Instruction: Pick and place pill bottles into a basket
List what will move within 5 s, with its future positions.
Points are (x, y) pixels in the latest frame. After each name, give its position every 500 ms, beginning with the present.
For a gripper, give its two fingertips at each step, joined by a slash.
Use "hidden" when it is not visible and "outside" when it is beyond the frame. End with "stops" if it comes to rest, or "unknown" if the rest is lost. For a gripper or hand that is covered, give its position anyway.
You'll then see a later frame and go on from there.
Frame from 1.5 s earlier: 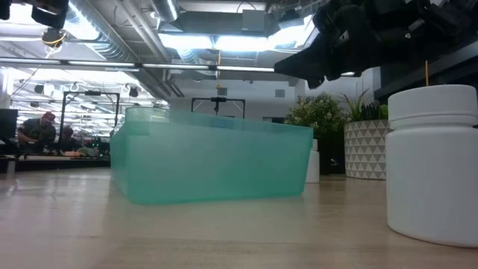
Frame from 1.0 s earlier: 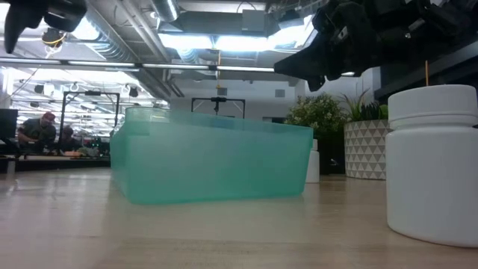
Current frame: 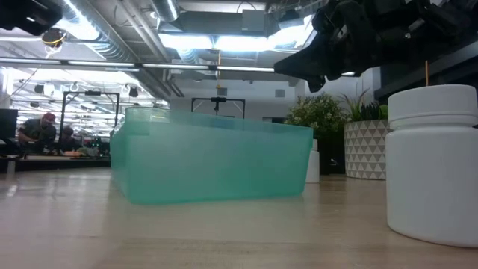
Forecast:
white pill bottle: hidden hidden hidden hidden hidden hidden hidden hidden hidden (18, 77) (48, 78)
robot's left gripper: outside outside outside outside outside outside outside outside outside outside (57, 59)/(36, 53)
robot's right gripper: (275, 64)/(275, 65) (275, 65)/(275, 66) (277, 72)/(277, 73) (277, 72)/(277, 73) (277, 72)/(277, 72) (277, 72)/(277, 72) (277, 72)/(277, 72) (277, 71)/(277, 72) (277, 71)/(276, 72) (277, 72)/(276, 72) (278, 77)/(278, 77)

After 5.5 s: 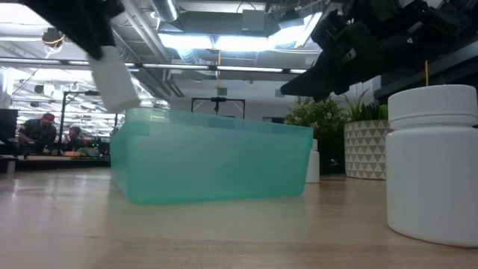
white pill bottle: (114, 80) (154, 80) (160, 79) (154, 99) (163, 101) (157, 117) (153, 129) (164, 131) (166, 126) (173, 99) (167, 112)
robot's left gripper: (115, 62)/(103, 59) (156, 68)/(151, 62) (156, 66)/(151, 61) (158, 84)/(150, 82) (171, 81)/(162, 80) (166, 98)/(153, 98) (159, 109)/(144, 110) (167, 114)/(152, 113) (168, 112)/(152, 111) (184, 80)/(169, 76) (172, 84)/(158, 81)

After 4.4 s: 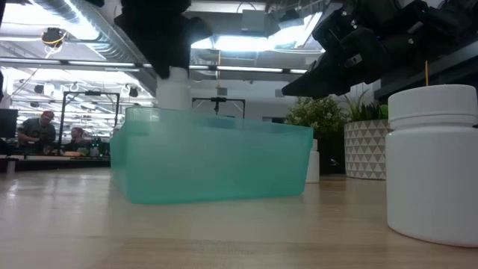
white pill bottle: (174, 97) (168, 110) (162, 124) (155, 137) (155, 137) hidden hidden hidden hidden hidden hidden
robot's left gripper: (182, 82)/(167, 78) (172, 82)/(158, 80) (166, 113)/(151, 112) (163, 131)/(147, 132) (163, 131)/(146, 131) (161, 131)/(144, 131) (164, 130)/(149, 131) (164, 130)/(149, 131) (165, 130)/(150, 131) (164, 129)/(149, 129) (163, 101)/(148, 98)

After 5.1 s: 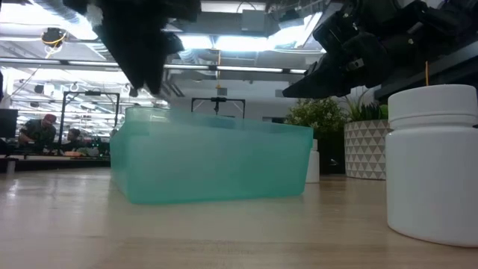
robot's left gripper: (155, 93)/(140, 89) (127, 64)/(124, 63) (137, 51)/(136, 51) (147, 60)/(147, 60) (147, 65)/(147, 65) (148, 64)/(148, 64) (149, 60)/(149, 60) stops
robot's right gripper: (285, 91)/(284, 91) (285, 92)/(285, 92) (286, 95)/(286, 95) (277, 81)/(276, 82) (305, 91)/(305, 91) (317, 102)/(317, 102) (316, 111)/(315, 111) (317, 111)/(314, 112) (321, 111)/(311, 115) (316, 128)/(309, 129) (315, 135)/(310, 136)

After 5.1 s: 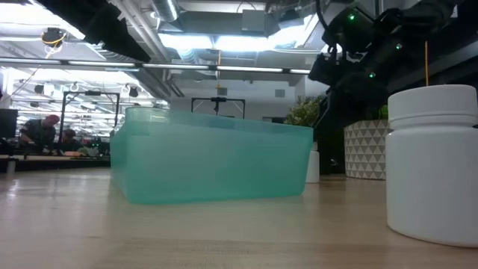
white pill bottle: (308, 161) (308, 161) (308, 161) (304, 155) (284, 123) (270, 97) (261, 80) (254, 72) (240, 71) (216, 85) (201, 115)
robot's left gripper: (149, 60)/(149, 60) (149, 60)/(149, 60) (149, 60)/(149, 60) (149, 60)/(149, 60) (142, 74)/(142, 74) (145, 64)/(145, 64) (138, 68)/(138, 68) (122, 47)/(122, 47) (131, 67)/(131, 67) stops
robot's right gripper: (311, 137)/(307, 139) (305, 146)/(302, 146) (304, 149)/(301, 148) (303, 142)/(299, 142) (285, 109)/(281, 111) (266, 76)/(262, 79) (264, 62)/(258, 67) (261, 49)/(255, 55) (243, 53)/(238, 59) (217, 68)/(213, 73) (201, 96)/(198, 99)

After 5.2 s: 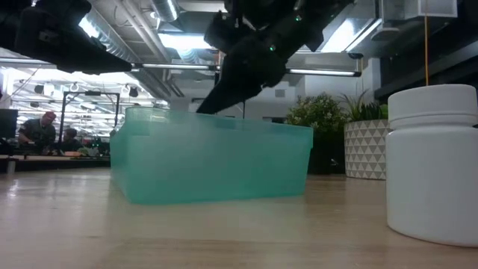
white pill bottle: (201, 127) (193, 124) (196, 140) hidden hidden hidden hidden hidden hidden hidden hidden
robot's right gripper: (199, 111)/(198, 112) (192, 108)/(191, 110) (189, 124)/(189, 124) (186, 128)/(187, 128) (182, 140)/(184, 139) (183, 141)/(184, 139) (183, 141)/(185, 139) (183, 141)/(184, 139) (183, 139)/(185, 136) (191, 97)/(192, 100) (227, 65)/(226, 67)

